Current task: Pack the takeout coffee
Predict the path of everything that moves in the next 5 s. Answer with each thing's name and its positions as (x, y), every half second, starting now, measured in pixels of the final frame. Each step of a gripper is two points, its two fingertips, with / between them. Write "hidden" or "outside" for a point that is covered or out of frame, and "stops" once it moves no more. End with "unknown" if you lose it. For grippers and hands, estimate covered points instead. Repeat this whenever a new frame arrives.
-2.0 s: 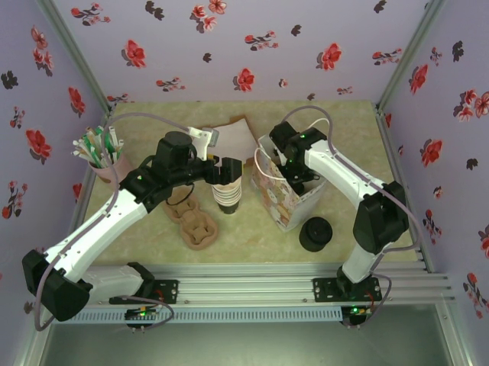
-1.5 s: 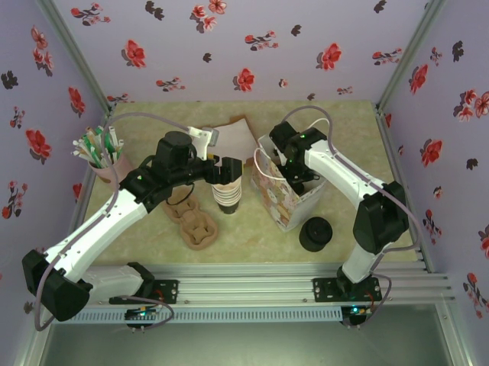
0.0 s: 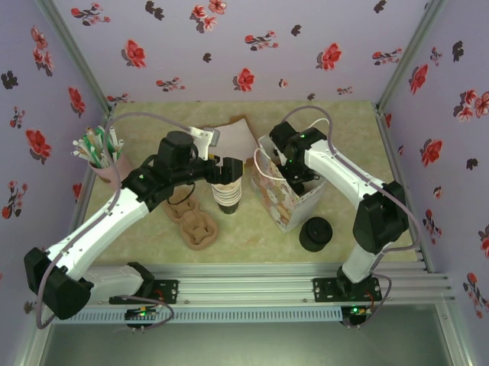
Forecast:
black lidded coffee cup: (293, 185) (293, 188) (293, 190) (293, 191) (293, 193) (293, 194) (293, 194) (293, 192) (294, 186) (295, 179) (298, 174)
robot's right gripper: (280, 187)/(298, 181) (282, 189)/(301, 184) (280, 192)/(298, 187) (278, 193)/(297, 187) (279, 195)/(297, 189) (278, 195)/(297, 189) (278, 195)/(297, 189) (279, 195)/(298, 189) (281, 183)/(302, 178) (285, 173)/(307, 168) (289, 170)/(311, 165)

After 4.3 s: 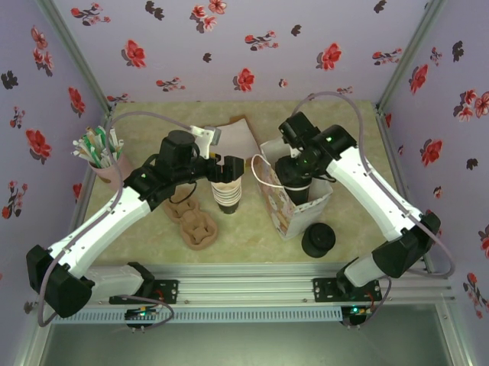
black lidded coffee cup: (294, 180) (296, 178) (300, 168) (303, 157) (308, 144) (346, 137) (357, 157) (345, 180) (337, 188) stops
robot's left gripper: (221, 157)/(244, 162) (221, 157)/(244, 162) (221, 157)/(244, 162) (224, 153)/(246, 161) (241, 158)/(259, 180) (241, 144)/(262, 170) (213, 109)/(241, 118) (212, 120)/(237, 125) (214, 122)/(238, 126) (212, 124)/(236, 127) (209, 127)/(232, 129)
robot's right gripper: (284, 176)/(306, 171) (287, 172)/(309, 167) (291, 164)/(314, 160) (301, 145)/(325, 142) (301, 132)/(326, 131) (333, 125)/(360, 127) (364, 141)/(391, 149) (342, 164)/(362, 172) (335, 169)/(356, 178) (330, 166)/(354, 175) (326, 171)/(351, 177)

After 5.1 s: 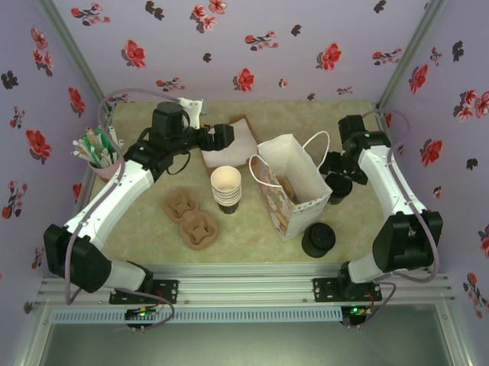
black lidded coffee cup: (338, 188) (340, 188) (341, 188) (340, 188) (340, 188) (340, 188) (341, 187) (344, 182) (359, 160) (356, 149) (341, 145)
robot's left gripper: (209, 128)/(232, 130) (210, 130)/(233, 131) (210, 131)/(233, 132) (211, 130)/(233, 131) (211, 131)/(234, 131) (212, 130)/(234, 130) (212, 130)/(235, 131) (212, 130)/(235, 130) (217, 124)/(239, 124) (224, 123)/(246, 122) (226, 125)/(247, 124)
robot's right gripper: (327, 172)/(353, 179) (327, 174)/(352, 180) (332, 177)/(357, 181) (329, 178)/(354, 183) (328, 181)/(351, 185) (328, 181)/(351, 186) (330, 181)/(350, 185) (333, 178)/(353, 183) (350, 156)/(373, 162) (352, 144)/(376, 151) (331, 143)/(351, 148)

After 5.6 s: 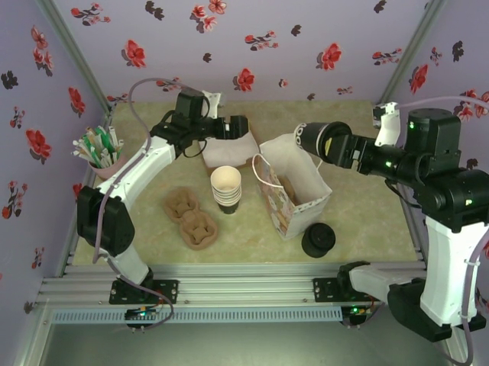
black lidded coffee cup: (323, 141) (313, 158) (303, 175) (298, 174) (297, 182) (297, 188) (296, 192) (296, 194) stops
robot's left gripper: (226, 125)/(247, 125) (227, 126)/(248, 126) (227, 126)/(248, 126) (222, 132)/(243, 133) (212, 132)/(233, 135) (211, 138)/(232, 142) (213, 138)/(234, 143) (215, 140)/(236, 145) (223, 145)/(244, 152) (227, 146)/(247, 155) (226, 147)/(247, 156)
robot's right gripper: (329, 144)/(348, 148) (309, 165)/(329, 166) (298, 176)/(321, 173) (290, 175)/(313, 171) (290, 186)/(312, 181) (290, 195)/(311, 189) (292, 200)/(313, 195) (290, 202)/(310, 197) stops

